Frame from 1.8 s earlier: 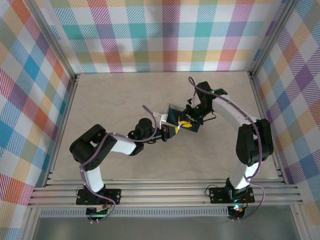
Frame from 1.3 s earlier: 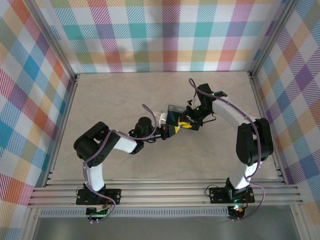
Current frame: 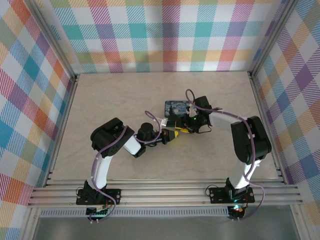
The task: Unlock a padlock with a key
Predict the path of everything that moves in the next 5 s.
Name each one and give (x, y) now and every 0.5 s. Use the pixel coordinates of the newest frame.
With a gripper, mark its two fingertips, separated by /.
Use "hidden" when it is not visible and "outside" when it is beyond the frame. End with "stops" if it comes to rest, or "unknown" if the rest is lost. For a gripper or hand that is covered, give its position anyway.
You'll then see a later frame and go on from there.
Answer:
blue Starry Night tin box: (181, 115) (182, 116) (182, 117) (182, 118) (183, 119) (182, 120) (179, 120) (177, 120) (178, 121) (181, 123) (184, 125)
small blue padlock: (179, 130) (182, 132) (182, 133) (184, 133) (183, 135) (183, 136) (182, 136) (182, 136) (182, 137) (184, 138) (186, 139)
small silver key: (178, 132) (179, 134) (180, 136) (181, 136) (181, 138) (181, 139) (181, 139) (180, 140) (181, 140) (182, 141) (183, 142)
robot's left gripper: (178, 132)/(178, 132) (179, 133)/(179, 133) (180, 134)/(180, 134) (182, 137)/(182, 137) (181, 138)/(181, 138) (181, 139)/(181, 139) (181, 139)/(181, 139) (181, 140)/(181, 140) stops
robot's right gripper: (177, 126)/(182, 128) (178, 128)/(185, 131) (180, 127)/(187, 132) (181, 127)/(188, 132) (186, 131)/(193, 137) (185, 133)/(192, 139) (184, 131)/(190, 137) (182, 133)/(186, 137) (182, 135)/(184, 137) (187, 129)/(193, 136) (187, 132)/(190, 136)

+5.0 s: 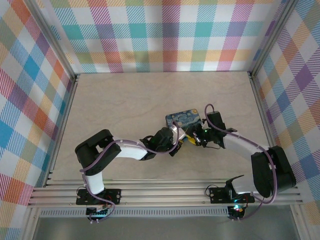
blue Starry Night tin box: (184, 125) (184, 125) (180, 123) (179, 122) (179, 121) (180, 121) (179, 119) stops
robot's left gripper: (182, 141)/(182, 141) (183, 141)/(183, 141) (182, 142)/(182, 142) (184, 142)/(184, 142) (182, 140)/(182, 140) (178, 136)/(179, 137) (170, 132)/(172, 133) (166, 132)/(168, 133) (163, 133)/(166, 135) (160, 136)/(163, 138) (159, 138)/(161, 139)
robot's right gripper: (187, 133)/(190, 136) (187, 135)/(192, 141) (184, 135)/(189, 141) (184, 135)/(187, 139) (184, 135)/(185, 135) (185, 134)/(185, 135) (182, 137)/(187, 140) (179, 127)/(186, 129) (181, 128)/(189, 129) (181, 133)/(189, 131) (180, 130)/(187, 129)

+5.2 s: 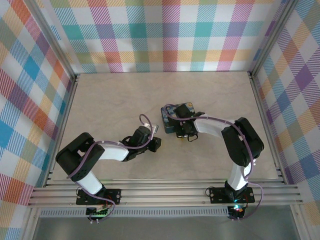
blue Starry Night tin box: (178, 118) (177, 118) (177, 121) (174, 121) (174, 121) (175, 121) (175, 121) (175, 121) (177, 122) (178, 123) (178, 125)
small silver key: (182, 138) (180, 135) (176, 137) (174, 135) (174, 135) (174, 134) (174, 134) (174, 135) (175, 137) (174, 139) (174, 141)
robot's left gripper: (158, 138)/(161, 139) (159, 136)/(162, 137) (159, 135)/(163, 134) (172, 137)/(174, 136) (171, 136)/(173, 135) (173, 133)/(174, 133) (174, 133)/(175, 132) (174, 133)/(174, 133) (176, 137)/(176, 137) (174, 140)/(174, 140) (174, 142)/(174, 142)
robot's right gripper: (181, 132)/(187, 131) (180, 130)/(184, 129) (176, 131)/(179, 131) (172, 128)/(176, 130) (173, 128)/(176, 130) (172, 128)/(176, 130) (173, 128)/(176, 129) (172, 128)/(175, 130) (174, 132)/(178, 134) (172, 133)/(179, 136) (172, 134)/(181, 139)

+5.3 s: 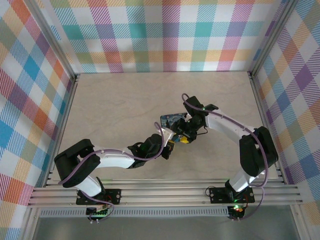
blue Starry Night tin box: (178, 127) (178, 129) (178, 128) (178, 130) (180, 128) (182, 126) stops
small blue padlock: (177, 140) (178, 143) (178, 143) (178, 146) (180, 145) (182, 143) (179, 139) (168, 134) (157, 128) (148, 126) (141, 128)
small silver key: (174, 143) (176, 146) (176, 147) (178, 151) (179, 148) (180, 145) (177, 141) (166, 136) (155, 131) (147, 129) (142, 132)
robot's left gripper: (174, 142)/(174, 142) (176, 146)/(176, 146) (177, 147)/(177, 147) (168, 142)/(173, 146) (161, 143)/(167, 145) (156, 142)/(161, 145) (157, 141)/(162, 144) (154, 135)/(161, 138) (121, 120)/(140, 121) (105, 134)/(124, 130) (104, 132)/(123, 128)
robot's right gripper: (173, 133)/(182, 138) (176, 141)/(183, 145) (179, 143)/(180, 144) (181, 144)/(182, 145) (185, 142)/(186, 142) (184, 140)/(185, 140) (188, 137)/(189, 138) (195, 137)/(196, 138) (177, 120)/(178, 120) (142, 132)/(143, 132) (135, 126)/(142, 125)

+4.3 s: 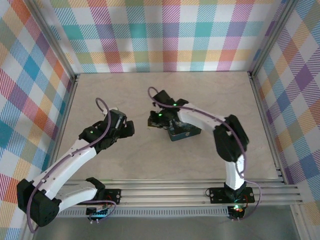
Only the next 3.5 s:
small blue padlock: (150, 125) (144, 127) (137, 129) (133, 131) stops
small silver key: (149, 128) (144, 131) (139, 134) (135, 136) stops
robot's left gripper: (109, 127)/(128, 125) (104, 132)/(123, 128) (99, 124)/(119, 121) (93, 113)/(113, 115) (99, 124)/(117, 124) (101, 121)/(118, 121) (104, 116)/(121, 117) (104, 116)/(120, 116)
robot's right gripper: (150, 123)/(152, 123) (135, 127)/(140, 127) (143, 113)/(156, 110) (203, 106)/(221, 105) (219, 118)/(237, 119) (222, 115)/(240, 118) (216, 114)/(233, 115) (214, 114)/(230, 114)

